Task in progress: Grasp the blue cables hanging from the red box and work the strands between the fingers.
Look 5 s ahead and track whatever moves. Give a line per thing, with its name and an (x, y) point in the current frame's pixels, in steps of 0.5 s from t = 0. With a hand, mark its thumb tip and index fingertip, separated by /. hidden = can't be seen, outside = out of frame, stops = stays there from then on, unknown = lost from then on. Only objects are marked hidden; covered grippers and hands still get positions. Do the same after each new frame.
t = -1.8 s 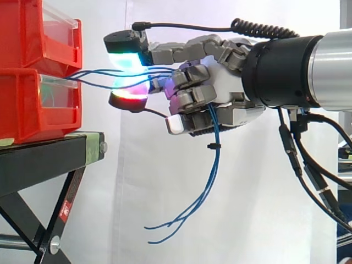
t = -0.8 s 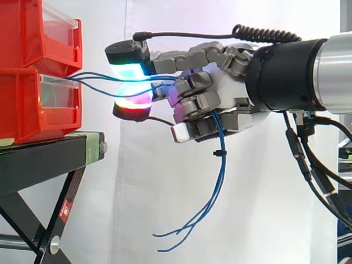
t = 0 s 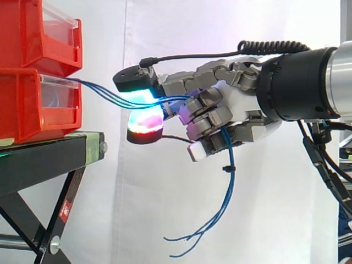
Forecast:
blue cable bundle: (165, 140) (165, 140) (160, 132) (155, 124) (155, 122) (157, 123) (157, 118) (160, 118) (161, 116) (169, 96) (174, 78)
five-fingered robot hand: (146, 111)/(141, 101) (146, 112)/(141, 102) (140, 99)/(135, 88) (133, 86)/(129, 75) (132, 83)/(128, 72) (134, 84)/(130, 74) (135, 74)/(130, 62) (135, 72)/(131, 59) (131, 62)/(125, 47) (136, 36)/(129, 20) (149, 9)/(144, 0)

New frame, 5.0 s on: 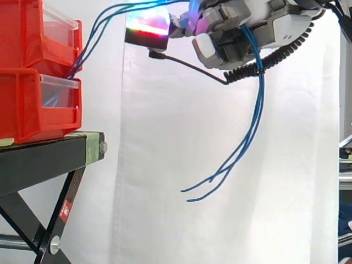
blue cable bundle: (174, 78) (181, 74) (188, 70) (177, 55) (173, 53) (185, 76) (197, 99) (190, 79) (193, 61) (206, 50) (216, 59)
five-fingered robot hand: (149, 9)/(144, 0) (157, 13)/(149, 1) (165, 17)/(154, 2) (155, 8)/(148, 1) (154, 11)/(148, 10) (169, 39)/(162, 34) (185, 67)/(176, 59) (171, 30)/(159, 18) (163, 3)/(152, 0) (176, 0)/(165, 0) (202, 0)/(191, 0)

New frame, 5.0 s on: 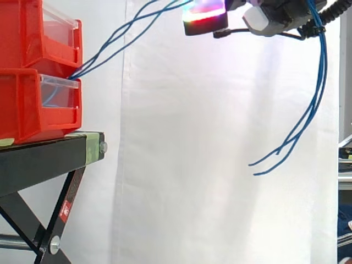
blue cable bundle: (216, 59) (200, 47) (171, 19) (149, 11) (121, 7) (133, 17) (145, 27) (165, 29) (160, 16) (159, 11) (172, 40)
clear plastic bin flap: (59, 91) (59, 91) (59, 91) (59, 91) (59, 91) (59, 91) (59, 91) (59, 91) (60, 111) (61, 122) (61, 122)
five-fingered robot hand: (202, 0)/(191, 0) (184, 0)/(172, 0) outside outside outside outside outside outside outside outside outside

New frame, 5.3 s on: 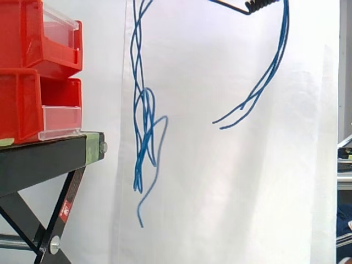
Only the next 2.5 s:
blue cable bundle: (186, 77) (169, 102) (153, 127) (159, 140) (171, 146) (171, 147)
five-fingered robot hand: outside outside (126, 4)/(119, 0) (130, 13)/(123, 0) (137, 22)/(128, 7) (138, 24)/(128, 9)

